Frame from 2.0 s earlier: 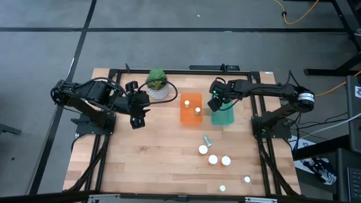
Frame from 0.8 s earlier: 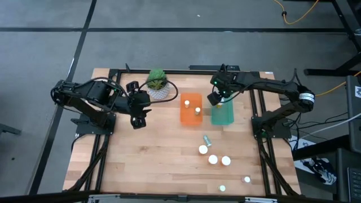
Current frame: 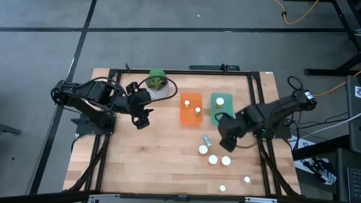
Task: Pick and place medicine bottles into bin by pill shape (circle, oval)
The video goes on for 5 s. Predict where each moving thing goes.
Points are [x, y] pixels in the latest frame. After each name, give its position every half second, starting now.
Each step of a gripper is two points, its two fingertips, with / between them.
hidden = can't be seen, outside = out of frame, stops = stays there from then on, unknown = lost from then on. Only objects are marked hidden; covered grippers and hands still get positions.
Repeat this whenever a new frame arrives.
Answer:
robot's right gripper: [227, 142]/[233, 134] [232, 157]/[238, 149] [233, 158]/[239, 149] [231, 165]/[237, 156] [233, 170]/[238, 162] [230, 170]/[234, 161] [225, 167]/[229, 158] [223, 166]/[227, 157] stops

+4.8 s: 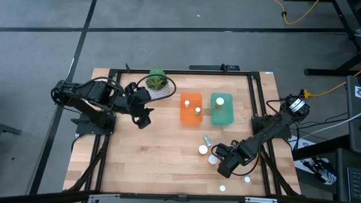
amber pill bottle with white cap: hidden hidden [227, 147] [227, 138] [226, 127] hidden hidden hidden hidden hidden hidden
robot's right gripper: [223, 164]/[226, 158] [225, 160]/[230, 155] [226, 155]/[231, 150] [225, 139]/[230, 135] [227, 125]/[232, 122] [225, 112]/[231, 109] [216, 114]/[222, 110] [214, 116]/[220, 112] stops

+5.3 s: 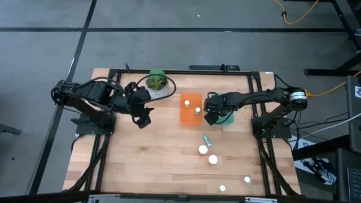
robot's right gripper: [214, 116]/[220, 111] [212, 115]/[222, 108] [216, 113]/[226, 106] [208, 119]/[216, 109] [207, 120]/[214, 109] [209, 121]/[215, 110] [211, 121]/[218, 110] [203, 139]/[210, 127] [205, 166]/[208, 152] [202, 158]/[209, 147] [201, 155]/[208, 145]

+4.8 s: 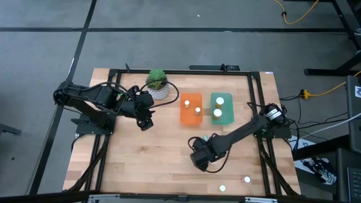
robot's right gripper: [202, 158]/[209, 147] [199, 154]/[207, 144] [199, 154]/[206, 145] [204, 151]/[209, 145] [214, 133]/[219, 126] [229, 114]/[235, 108] [227, 111]/[232, 106] [222, 107]/[227, 102] stops

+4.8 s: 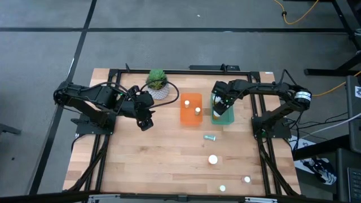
robot's right gripper: [222, 107]/[227, 102] [220, 104]/[226, 98] [221, 114]/[227, 107] [219, 142]/[223, 134] [221, 166]/[223, 155] [220, 168]/[224, 157] [216, 169]/[222, 157] [210, 164]/[218, 154] [209, 161]/[217, 152] [214, 157]/[220, 150] [222, 142]/[228, 135]

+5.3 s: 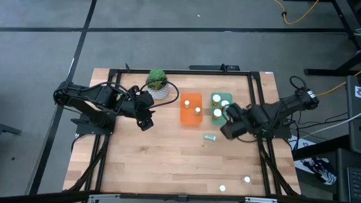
robot's right gripper: [229, 123]/[235, 118] [225, 115]/[231, 110] [223, 118]/[228, 113] [222, 118]/[228, 113] [221, 118]/[228, 113] [220, 115]/[227, 109] [222, 128]/[228, 120] [221, 149]/[226, 141] [234, 177]/[241, 170] [243, 180]/[253, 176] [243, 182]/[253, 178]

